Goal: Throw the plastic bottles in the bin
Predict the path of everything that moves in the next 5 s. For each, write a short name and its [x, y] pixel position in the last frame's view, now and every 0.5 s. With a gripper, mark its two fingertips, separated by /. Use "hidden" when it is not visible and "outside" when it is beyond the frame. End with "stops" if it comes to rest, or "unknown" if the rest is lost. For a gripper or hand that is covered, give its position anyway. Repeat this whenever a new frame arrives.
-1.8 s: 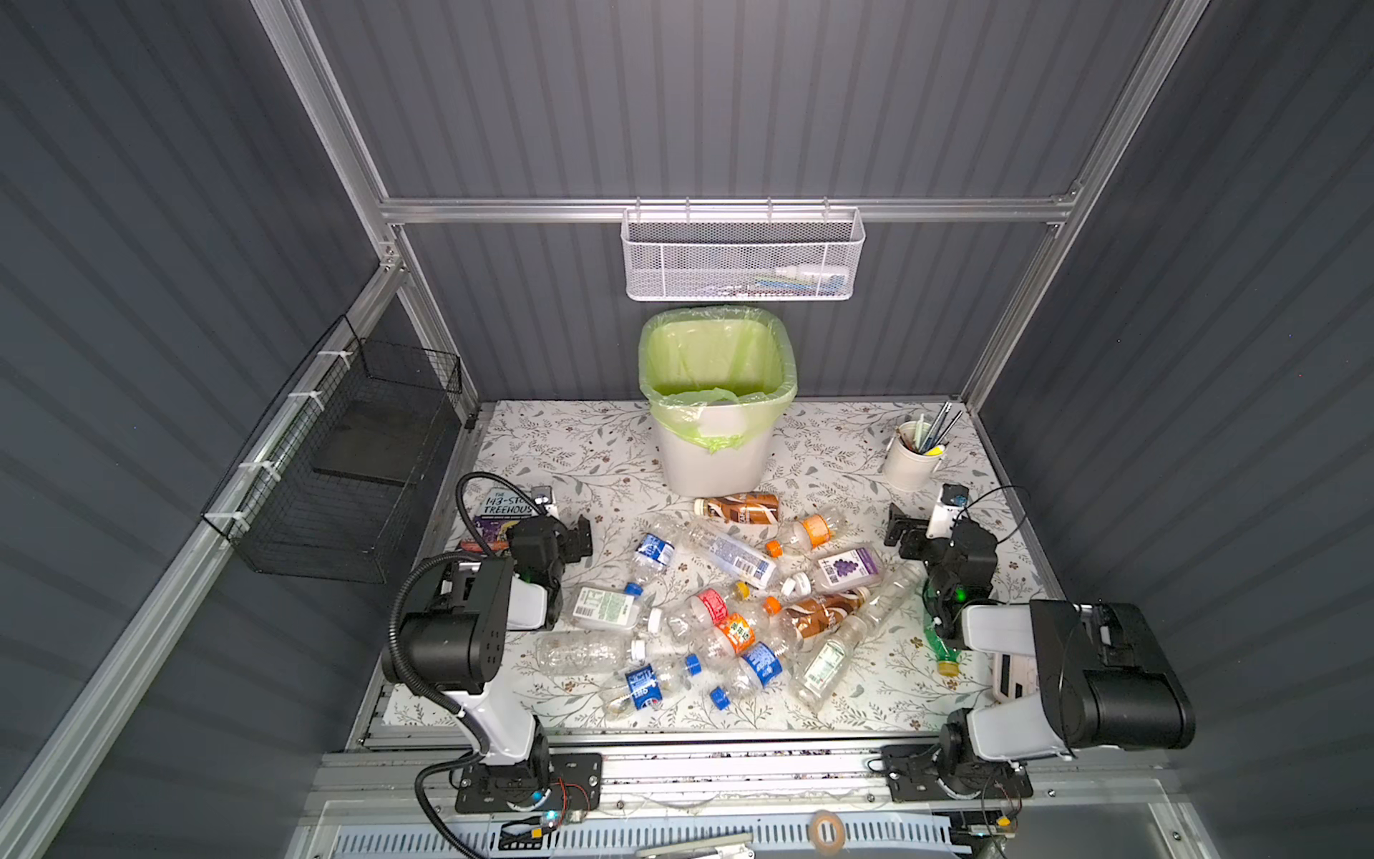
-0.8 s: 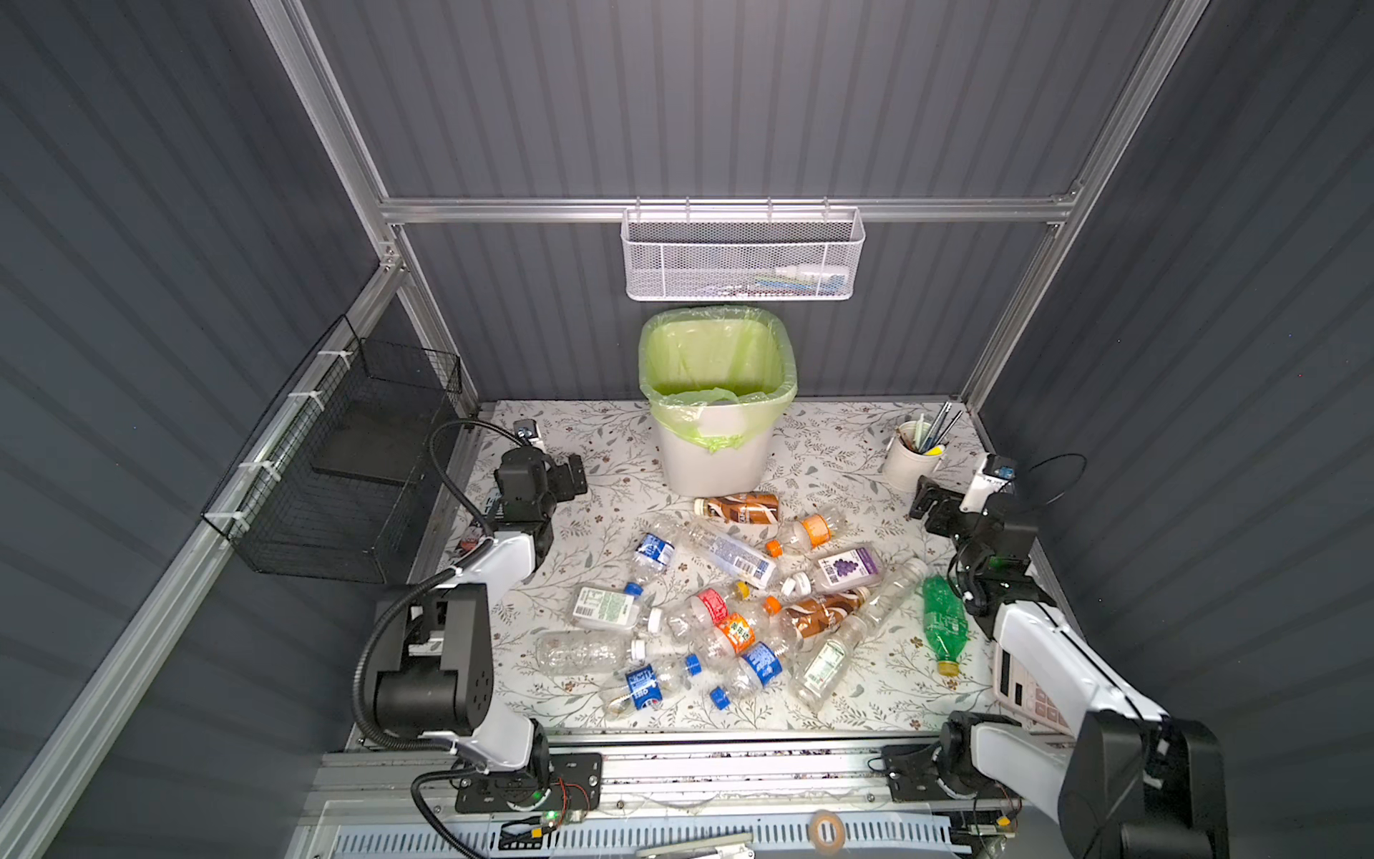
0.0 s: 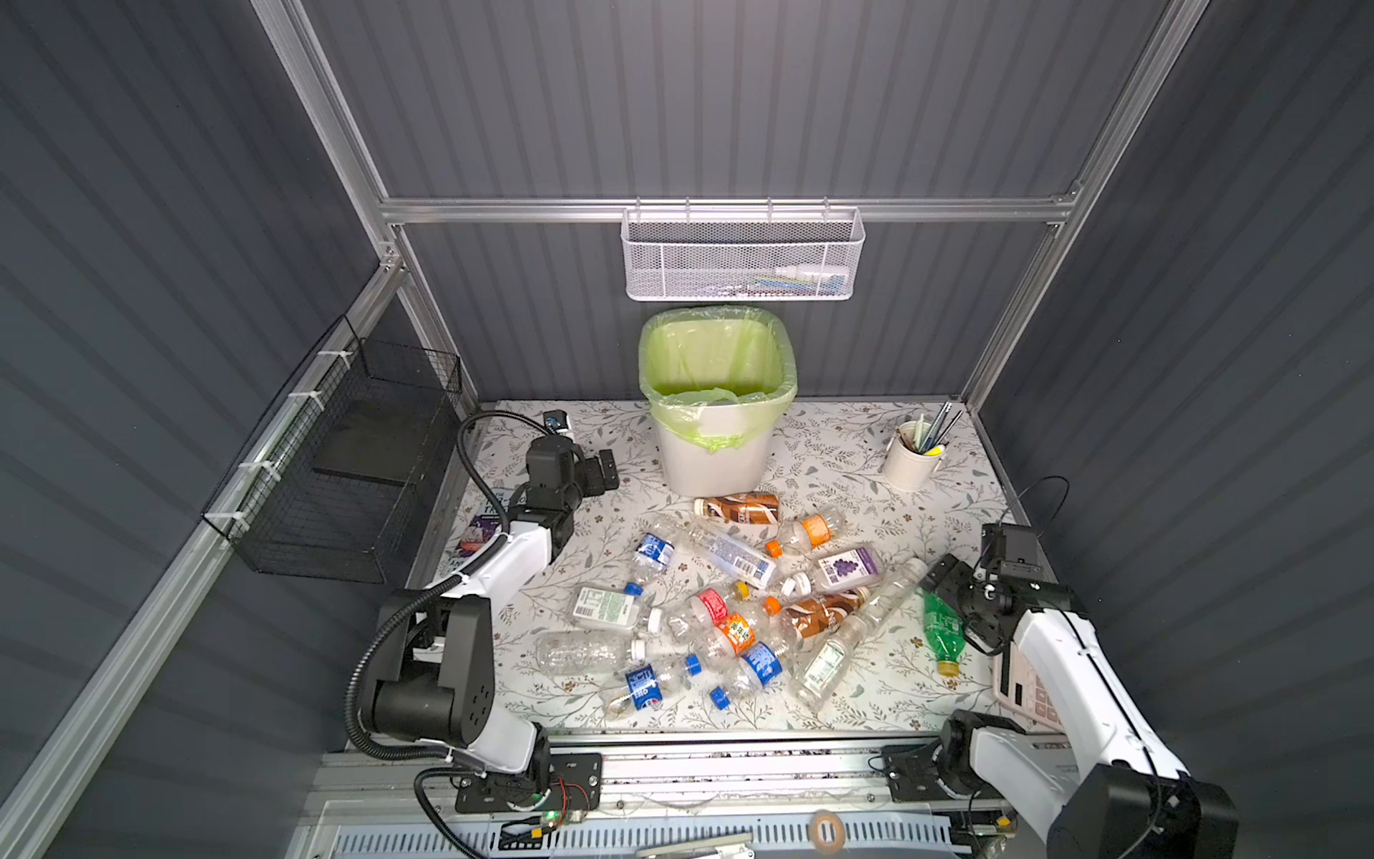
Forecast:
green plastic bottle: [942, 623] [942, 623] [940, 623] [936, 618] [935, 617] [932, 611] [947, 556] [923, 409] [767, 360] hidden hidden
left gripper: [610, 451]/[616, 485] [612, 451]/[616, 485] [612, 453]/[618, 487] [612, 453]/[618, 487] [613, 454]/[620, 489] [612, 454]/[619, 488] [608, 451]/[614, 485] [608, 457]/[614, 492] [614, 474]/[620, 510] [635, 487]/[637, 526] [668, 522]/[660, 558]
right gripper: [945, 554]/[923, 588] [940, 567]/[919, 599] [930, 567]/[908, 599] [924, 557]/[905, 592] [925, 560]/[907, 593] [928, 560]/[910, 593] [948, 515]/[929, 548] [923, 384]/[913, 422] [835, 309]/[829, 349] [851, 359]/[850, 397] [882, 423]/[883, 460]

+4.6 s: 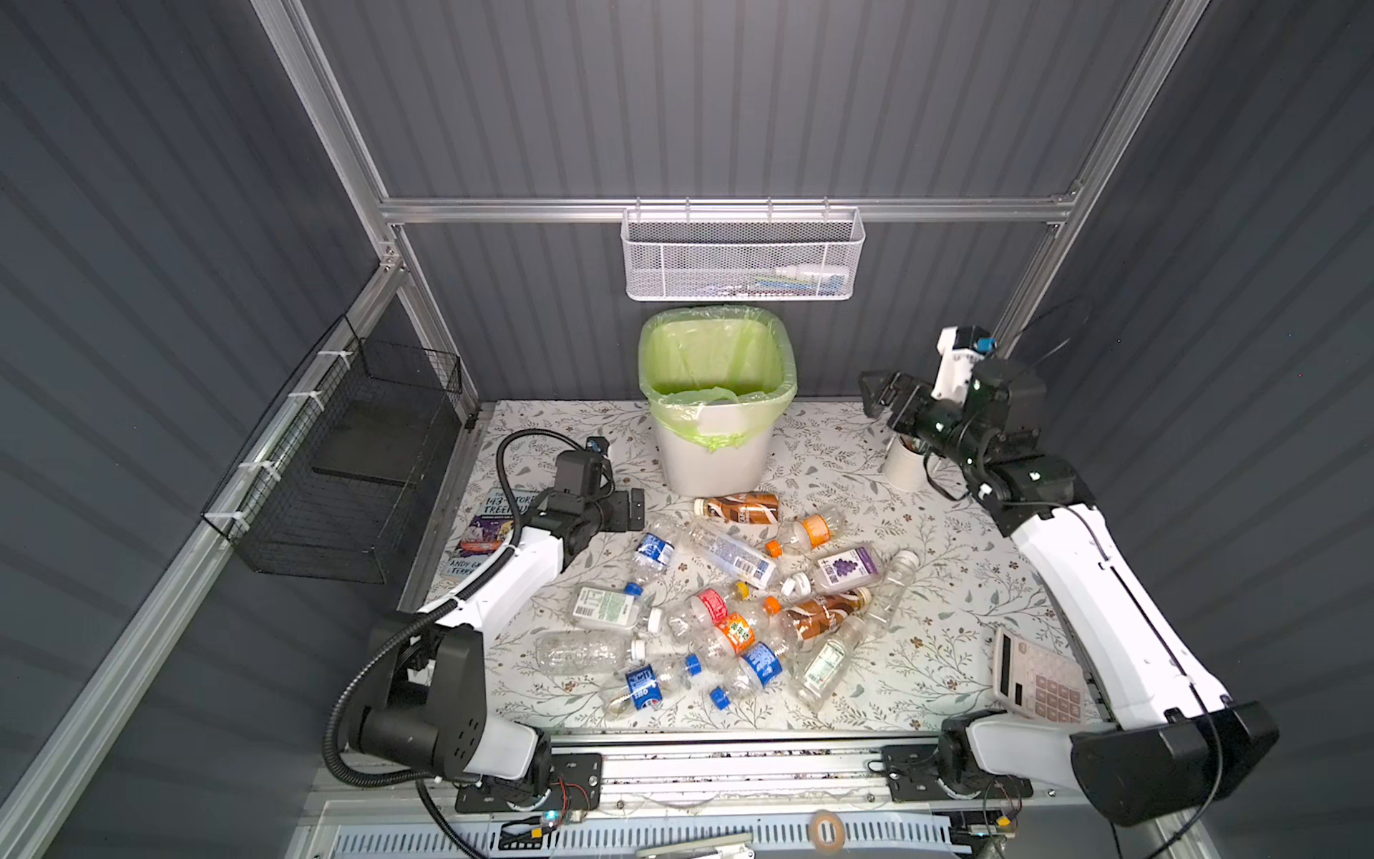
left gripper: [642, 490]/[642, 528] [674, 530]/[664, 565] [685, 543]/[672, 577] [683, 542]/[670, 574] [668, 528]/[655, 560] [590, 447]/[595, 494] [671, 384]/[668, 429] [683, 362]/[679, 414] [644, 414]/[645, 470] [623, 460]/[628, 514] [617, 469]/[622, 521]
right gripper: [865, 376]/[867, 414] [886, 435]/[887, 471] [890, 455]/[889, 489] [886, 456]/[885, 487] [885, 457]/[885, 487] [902, 457]/[897, 492] [912, 469]/[905, 501] [916, 483]/[907, 512] [902, 516]/[889, 545] [887, 552]/[872, 585] [897, 555]/[884, 591]

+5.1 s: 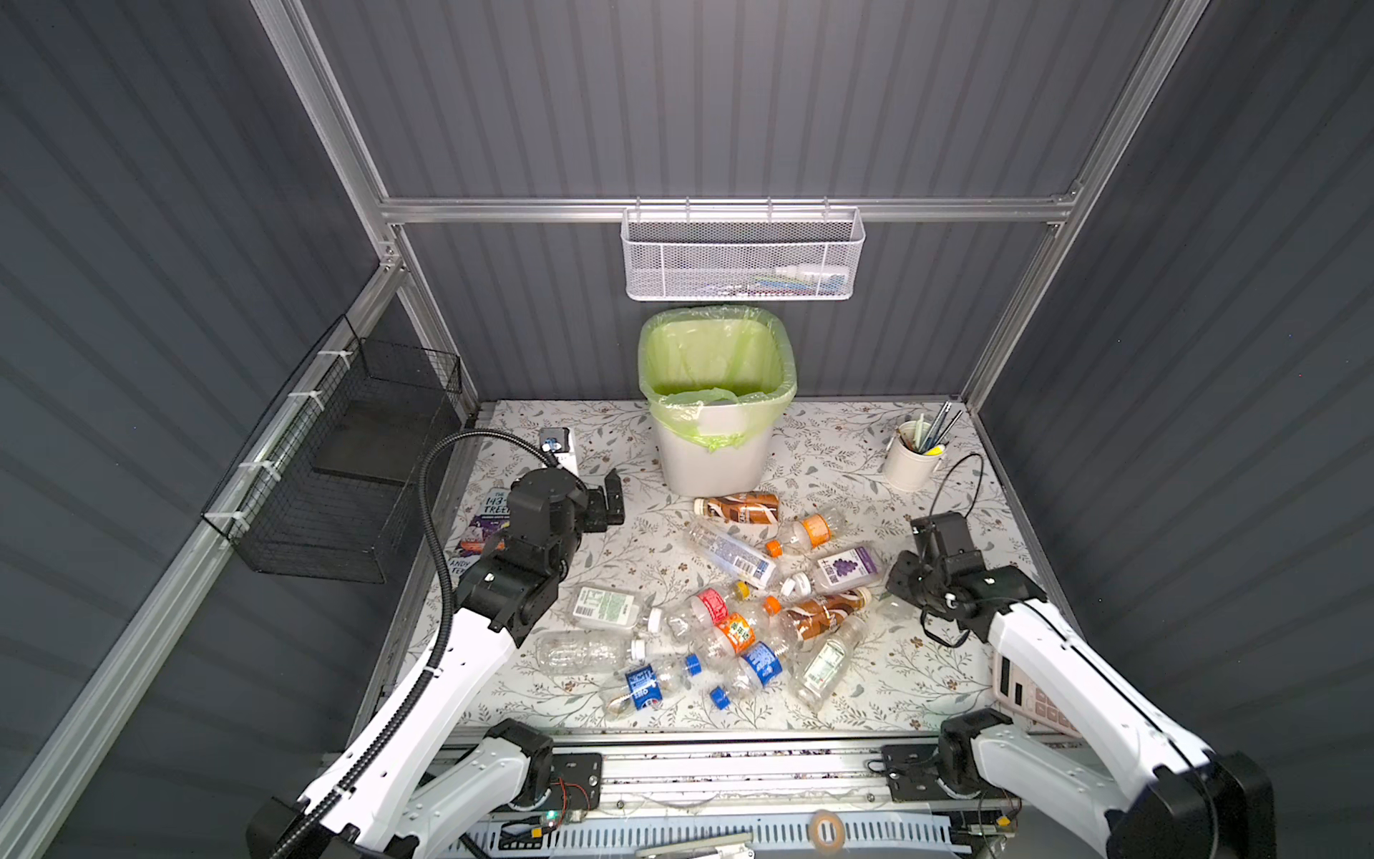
clear bottle with white cap: [897, 580] [926, 430] [719, 348] hidden hidden hidden hidden hidden hidden hidden hidden
clear bottle with pale green label: [610, 610] [610, 610] [610, 610] [610, 610] [610, 610] [610, 610] [610, 610] [614, 604] [616, 600] [601, 558] [567, 405]
left gripper: [616, 470]/[620, 522] [601, 482]/[610, 529] [600, 494]/[609, 539] [582, 503]/[599, 543] [581, 535]/[598, 565] [603, 546]/[615, 574] [627, 563]/[580, 633] [634, 568]/[585, 632] [634, 571]/[590, 625] [615, 538]/[579, 587] [580, 388]/[565, 442]
right gripper: [902, 554]/[889, 591] [920, 431]/[923, 477] [754, 299]/[767, 338] [829, 339]/[837, 383] [892, 457]/[892, 493] [909, 484]/[904, 515] [917, 490]/[908, 518] [919, 491]/[911, 519] [924, 493]/[916, 521] [927, 496]/[919, 524] [924, 505]/[917, 535]

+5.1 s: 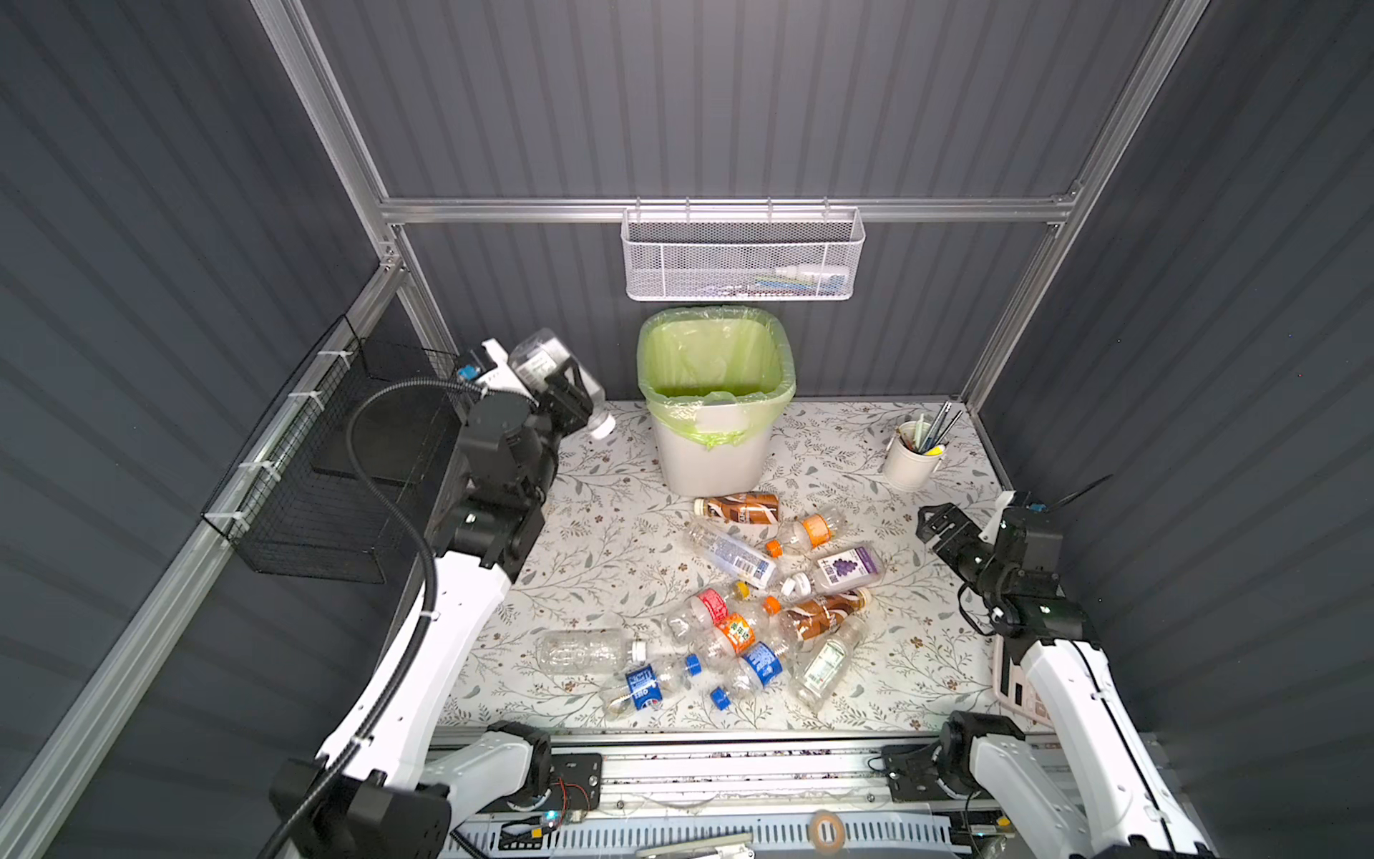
clear bottle with pale green label: [563, 382] [721, 391] hidden hidden hidden hidden hidden hidden hidden hidden hidden
clear bottle with blue label: [648, 685] [648, 685] [648, 685] [648, 685] [648, 685] [648, 685] [648, 685] [648, 687] [648, 700] [648, 700] [700, 564]
left gripper: [575, 365]/[563, 421] [708, 311]/[711, 354] [672, 327]/[674, 380] [624, 386]/[632, 436] [571, 442]/[588, 485] [532, 457]/[554, 494] [537, 460]/[558, 496] stops
right gripper: [923, 507]/[917, 537] [921, 509]/[917, 539] [911, 525]/[909, 553] [849, 522]/[856, 554] [777, 511]/[794, 548] [668, 595]/[702, 618] [648, 676]/[689, 689] [635, 702]/[681, 704] [633, 722]/[678, 719] [633, 719]/[681, 715] [685, 579]/[725, 571]

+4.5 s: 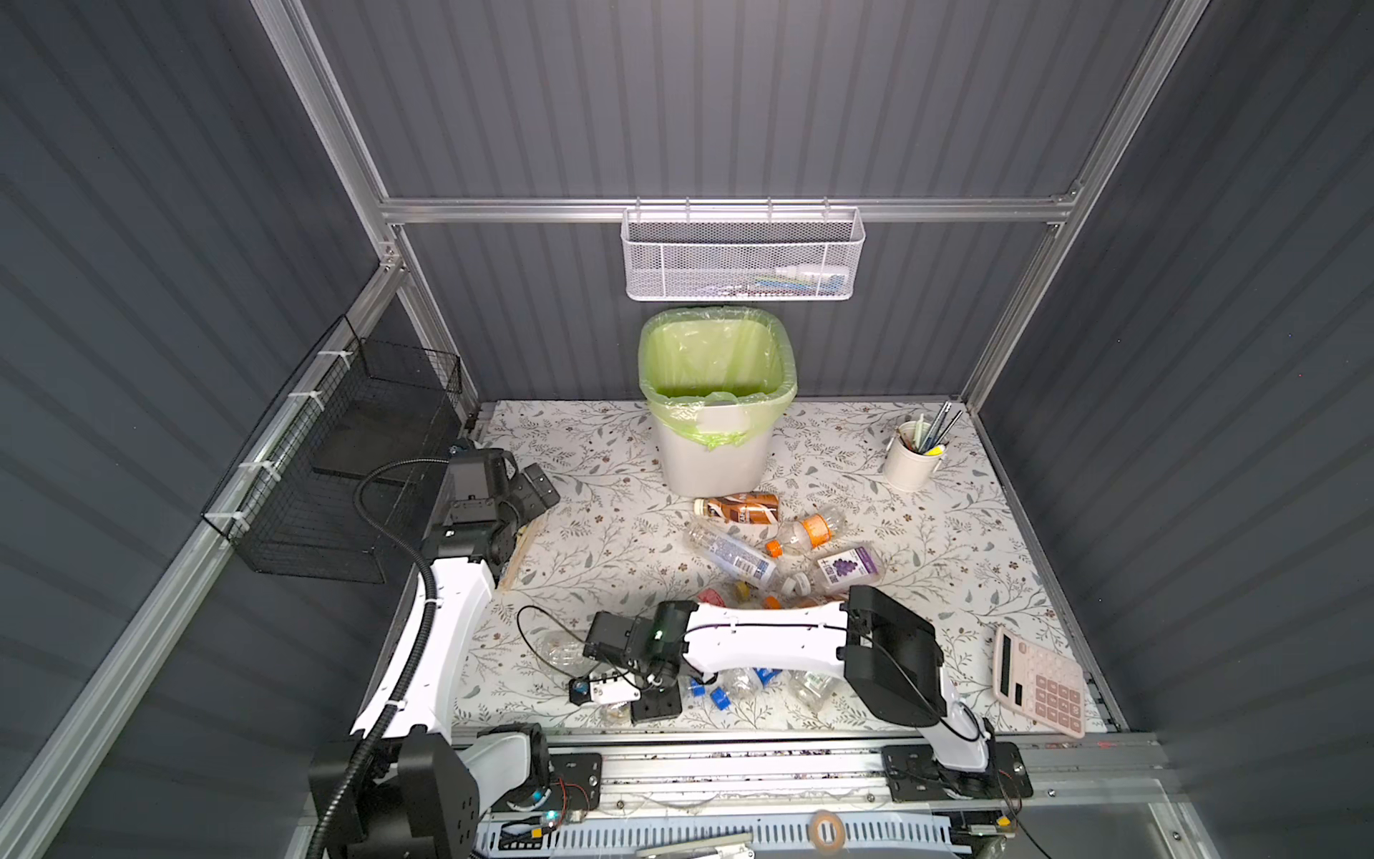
clear bottle with blue label: [648, 700] [700, 564] [751, 427] [747, 339] hidden hidden hidden hidden hidden hidden hidden
left gripper: [537, 464]/[558, 500] [539, 467]/[560, 503] [540, 470]/[562, 506] [545, 472]/[567, 509] [544, 476]/[563, 512] stops
right gripper: [633, 719]/[681, 715] [685, 579]/[725, 571] [737, 439]/[769, 427] [726, 314]/[739, 356] [810, 381]/[816, 424] [865, 490]/[855, 524] [868, 522]/[847, 550] [851, 516]/[841, 548] [834, 528]/[863, 574] stops

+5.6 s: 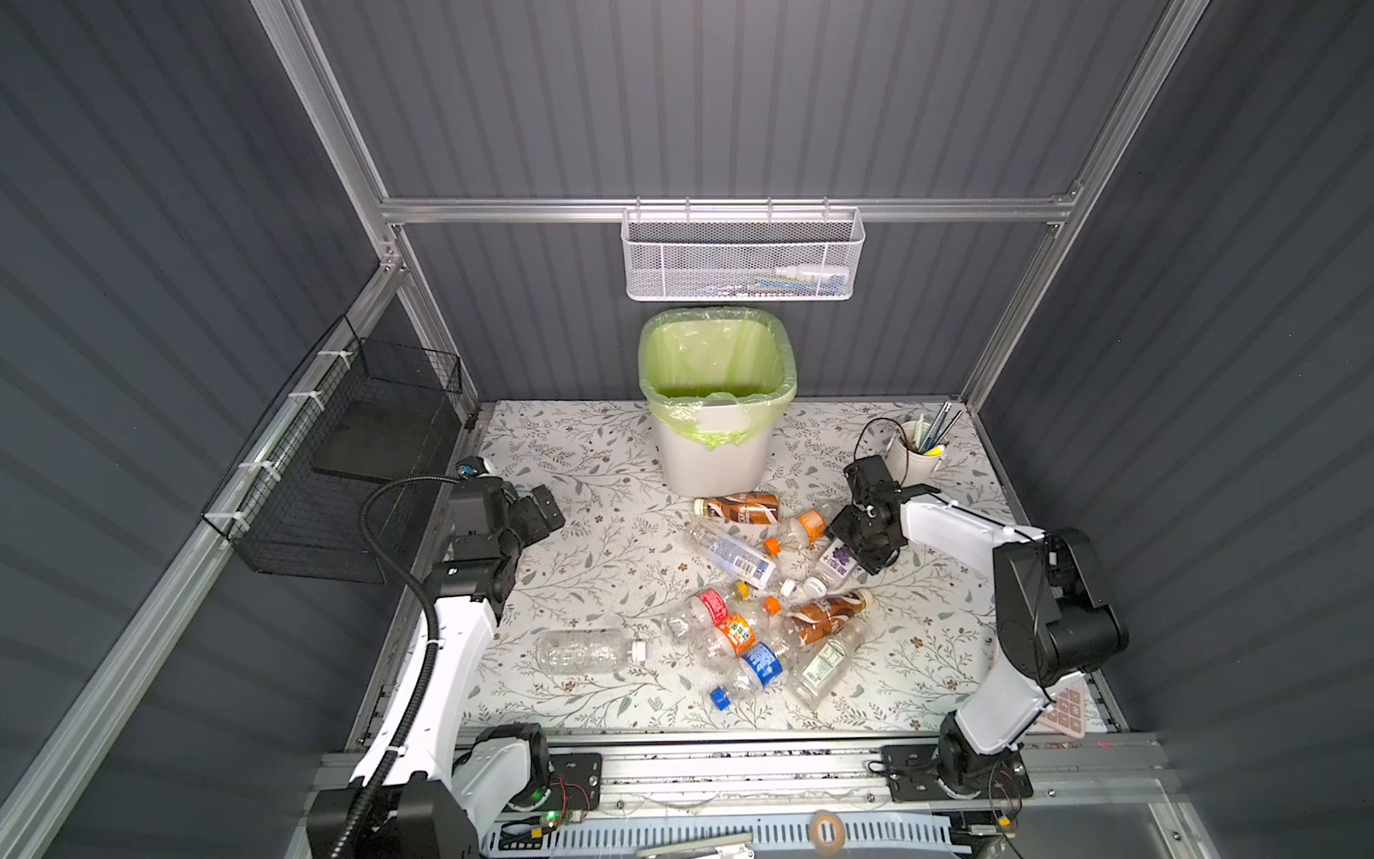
bottle with purple grape label: [833, 567] [869, 526] [854, 377] [724, 354] hidden hidden hidden hidden hidden hidden hidden
left gripper: [545, 485]/[563, 522] [547, 485]/[565, 522] [552, 487]/[569, 523] [554, 492]/[571, 528] [591, 496]/[603, 537] [629, 500]/[635, 545] [760, 571]/[748, 610] [864, 632]/[836, 666] [861, 657]/[831, 689] [866, 667]/[834, 697] [867, 672]/[837, 702]
right gripper: [831, 530]/[863, 569] [869, 498]/[891, 535] [857, 351]/[877, 398] [771, 266]/[781, 303] [836, 373]/[838, 406] [902, 479]/[895, 509] [908, 497]/[901, 526] [913, 511]/[906, 539] stops

